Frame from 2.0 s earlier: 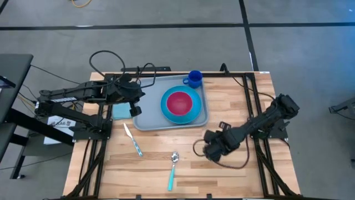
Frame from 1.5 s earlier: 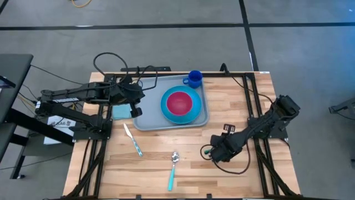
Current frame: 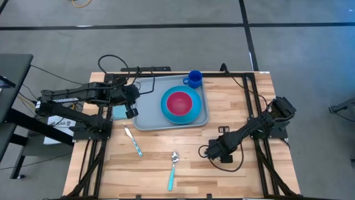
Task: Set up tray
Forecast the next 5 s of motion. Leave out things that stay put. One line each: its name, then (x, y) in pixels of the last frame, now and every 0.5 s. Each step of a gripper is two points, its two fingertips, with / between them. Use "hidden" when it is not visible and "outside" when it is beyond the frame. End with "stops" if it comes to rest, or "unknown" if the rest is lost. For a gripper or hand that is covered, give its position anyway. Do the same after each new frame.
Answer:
robot's left gripper: (138, 97)/(138, 97) (138, 105)/(138, 105) (150, 121)/(150, 121) (134, 110)/(134, 110) (131, 113)/(131, 113) (125, 114)/(125, 117) (124, 117)/(124, 121) (129, 111)/(130, 115) (127, 113)/(130, 116) (124, 111)/(128, 114) (127, 116)/(130, 119)
robot's right gripper: (223, 146)/(223, 143) (224, 145)/(224, 143) (221, 147)/(221, 147) (220, 142)/(220, 142) (220, 143)/(220, 141) (216, 147)/(216, 142) (200, 141)/(202, 137) stops

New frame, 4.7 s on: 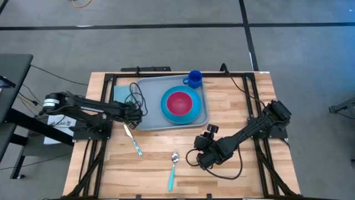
light blue napkin: (122, 102) (122, 102) (122, 101) (126, 100) (135, 101) (143, 103) (147, 103) stops
robot's left gripper: (126, 113)/(129, 116) (128, 115)/(130, 118) (130, 111)/(130, 111) (128, 110)/(128, 110) (139, 102)/(139, 102) (150, 112)/(150, 112) (149, 117)/(150, 118) (154, 118)/(154, 121) (152, 101)/(153, 103) (156, 102)/(156, 102) (152, 101)/(152, 101)

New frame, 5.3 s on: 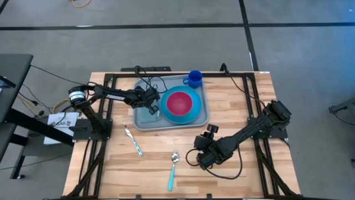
spoon with turquoise handle: (173, 171) (173, 171) (173, 171) (173, 171) (173, 171) (173, 171) (173, 172) (170, 174) (163, 161) (151, 120) (148, 112)
robot's left gripper: (149, 100)/(149, 100) (147, 97)/(147, 97) (154, 125)/(154, 126) (168, 151)/(167, 155) (174, 154)/(173, 158) (176, 151)/(176, 156) (177, 154)/(177, 158) (175, 159)/(175, 159) (166, 146)/(166, 146) (144, 106)/(144, 106) (144, 97)/(144, 97)

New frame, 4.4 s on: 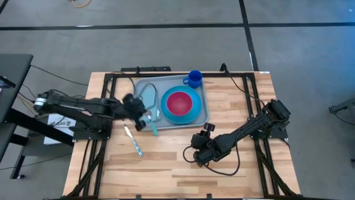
spoon with turquoise handle: (151, 122) (149, 113) (148, 108) (145, 104) (143, 101) (143, 101) (144, 101) (144, 101) (144, 102) (146, 104) (147, 106)
robot's left gripper: (148, 111)/(148, 111) (143, 98)/(143, 98) (147, 92)/(147, 92) (149, 91)/(149, 91) (150, 85)/(150, 85) (147, 85)/(148, 86) (146, 95)/(147, 97) (147, 108)/(147, 109) (149, 109)/(149, 109) (148, 113)/(148, 113) (152, 118)/(152, 118)

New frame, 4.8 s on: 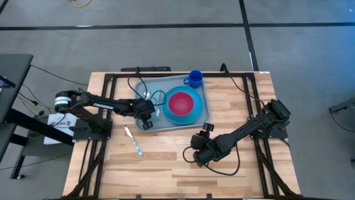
robot's left gripper: (151, 116)/(151, 116) (154, 119)/(154, 119) (161, 117)/(161, 117) (177, 132)/(177, 133) (186, 135)/(185, 140) (161, 133)/(161, 137) (134, 128)/(135, 132) (132, 130)/(133, 134) (134, 136)/(135, 140) stops
robot's right gripper: (195, 139)/(196, 134) (195, 139)/(196, 134) (195, 139)/(197, 134) (212, 136)/(214, 132) (223, 133)/(226, 130) (222, 130)/(225, 127) (215, 131)/(219, 128) (227, 142)/(229, 137) (229, 136)/(232, 135) (234, 142)/(238, 141) (231, 141)/(235, 141)

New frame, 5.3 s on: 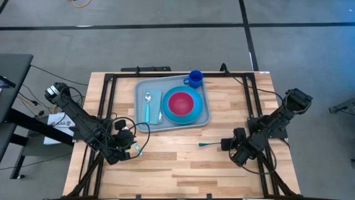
iridescent fork: (215, 143) (211, 148) (209, 146) (206, 143) (200, 152) (174, 129) (164, 122) (155, 116) (152, 111) (155, 112) (155, 112)
robot's right gripper: (227, 142)/(231, 141) (221, 138)/(224, 139) (215, 133)/(218, 133) (211, 131)/(212, 131) (199, 137)/(199, 137) (173, 110)/(173, 110) (150, 96)/(150, 96) (149, 96)/(149, 96) (151, 92)/(152, 92) (151, 93)/(153, 93) (147, 92)/(150, 91)

